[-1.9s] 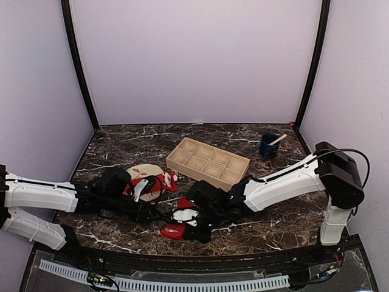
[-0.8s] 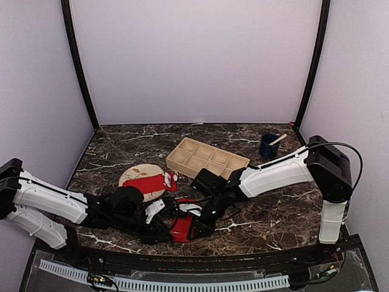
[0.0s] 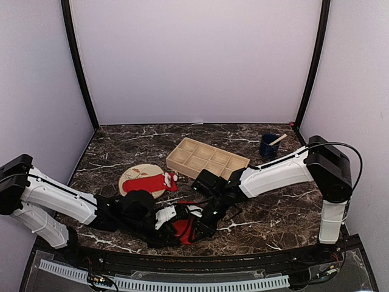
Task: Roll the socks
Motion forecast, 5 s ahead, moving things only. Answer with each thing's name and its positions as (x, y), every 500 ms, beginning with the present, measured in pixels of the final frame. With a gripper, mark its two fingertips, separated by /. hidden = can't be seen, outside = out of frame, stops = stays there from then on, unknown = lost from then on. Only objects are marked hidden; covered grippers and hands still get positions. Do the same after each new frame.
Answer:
red sock: (185, 223) (185, 224) (185, 225) (185, 226) (185, 226) (186, 226) (187, 226) (188, 227) stops
robot's left gripper: (177, 233)/(180, 243) (177, 236)/(180, 243) (179, 241)/(180, 245) (179, 244)/(180, 245) (179, 244)/(180, 245) (179, 244)/(179, 244) (178, 240)/(179, 241) (181, 242)/(181, 242) (182, 245)/(182, 246) stops
robot's right gripper: (190, 241)/(190, 241) (192, 241)/(192, 241) (195, 245)/(195, 244) (195, 245)/(195, 244) (195, 246)/(197, 243) (200, 244)/(201, 240) (207, 240)/(209, 237) (206, 235)/(208, 229) (205, 241)/(207, 233) (196, 250)/(196, 242) (196, 253)/(196, 243)

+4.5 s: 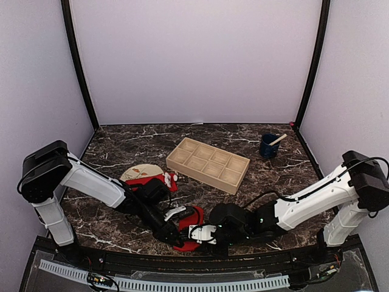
robot's left gripper: (182, 245)/(182, 246) (182, 246)/(182, 247) (182, 247)/(182, 247) (182, 246)/(182, 247) (180, 238)/(182, 241) (175, 228)/(178, 231) (172, 226)/(176, 232) (176, 228)/(180, 237) (183, 231)/(186, 243) (185, 236)/(188, 247) (186, 240)/(188, 245)
robot's right gripper: (196, 251)/(196, 242) (196, 253)/(196, 243) (196, 252)/(196, 241) (196, 249)/(196, 245) (195, 248)/(195, 247) (196, 246)/(197, 245) (198, 243)/(198, 242) (200, 242)/(200, 242) stops

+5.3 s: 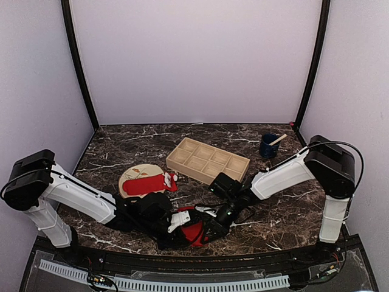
red sock: (191, 227) (191, 228) (191, 228) (188, 230) (186, 233) (185, 234) (185, 235) (184, 235) (184, 234) (186, 232) (186, 230)
robot's left gripper: (187, 241)/(187, 243) (187, 241)/(187, 244) (185, 242)/(186, 244) (180, 241)/(182, 243) (180, 246)/(181, 248) (181, 249)/(181, 250) (180, 249)/(181, 251) (180, 250)/(181, 251) (179, 248)/(180, 251) (174, 235)/(177, 239) (170, 226)/(174, 231)
robot's right gripper: (202, 242)/(203, 242) (202, 241)/(203, 238) (206, 236)/(207, 232) (211, 229)/(213, 224) (205, 239)/(206, 231) (197, 248)/(197, 238) (195, 253)/(195, 243) (193, 253)/(193, 244) (193, 250)/(193, 248) (194, 247)/(194, 246) (193, 244)/(194, 243)

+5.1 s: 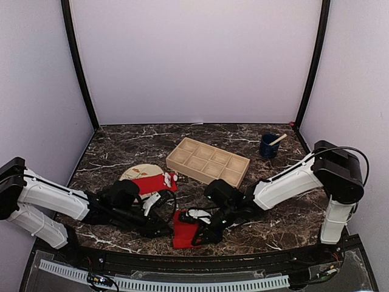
red sock: (186, 230) (185, 231) (185, 232) (185, 234) (185, 234) (184, 232) (179, 230) (177, 231) (180, 234) (182, 237) (181, 237)
robot's left gripper: (168, 227)/(173, 232) (172, 234)/(175, 242) (179, 236)/(182, 246) (179, 240)/(183, 250) (180, 243)/(182, 248) (179, 242)/(181, 246) (175, 239)/(177, 243) (173, 241)/(175, 244) (176, 246)/(178, 247) (177, 248)/(178, 250) (177, 250)/(178, 251)
robot's right gripper: (193, 244)/(193, 243) (193, 244)/(193, 244) (191, 244)/(191, 244) (192, 245)/(192, 245) (192, 244)/(192, 244) (191, 244)/(192, 243) (193, 245)/(195, 242) (200, 238)/(202, 234) (197, 245)/(198, 236) (192, 251)/(192, 240) (190, 255)/(190, 242)

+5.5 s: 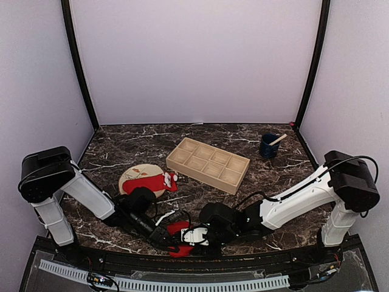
red sock: (181, 238) (182, 237) (185, 231) (190, 230) (194, 229) (196, 229) stops
robot's left gripper: (177, 250)/(178, 251) (177, 242)/(179, 244) (170, 223)/(174, 227) (168, 223)/(172, 227) (180, 231)/(183, 239) (186, 228)/(189, 238) (188, 236)/(190, 246) (191, 240)/(191, 245) (193, 242)/(194, 244) stops
robot's right gripper: (190, 254)/(190, 247) (191, 250)/(191, 249) (194, 243)/(194, 242) (195, 239)/(195, 238) (200, 238)/(200, 238) (201, 240)/(201, 240) (202, 240)/(203, 240) (203, 241)/(203, 241) (205, 241)/(207, 240) (213, 236)/(216, 235) (215, 231)/(218, 227)

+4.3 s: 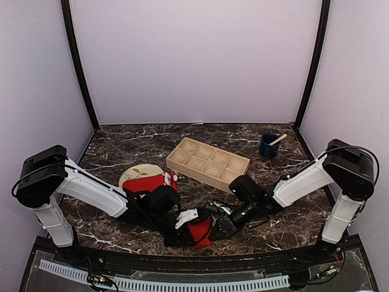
red sock: (198, 232) (198, 231) (199, 232) (200, 234) (199, 234) (199, 234) (198, 235) (201, 231) (204, 227) (206, 229) (208, 230)
robot's left gripper: (194, 243)/(194, 245) (192, 241)/(192, 242) (194, 243)/(194, 244) (193, 244)/(194, 244) (193, 244)/(193, 245) (193, 244)/(193, 245) (191, 238)/(192, 240) (187, 224)/(189, 227) (188, 218)/(191, 223) (193, 220)/(195, 226) (197, 226)/(200, 239)
robot's right gripper: (210, 239)/(213, 237) (217, 230)/(220, 227) (214, 236)/(218, 228) (208, 252)/(210, 241) (205, 250)/(207, 238) (206, 248)/(206, 245) (204, 247)/(204, 247) (208, 241)/(208, 240) (210, 235)/(210, 235) (213, 238)/(213, 238) (214, 238)/(214, 238)

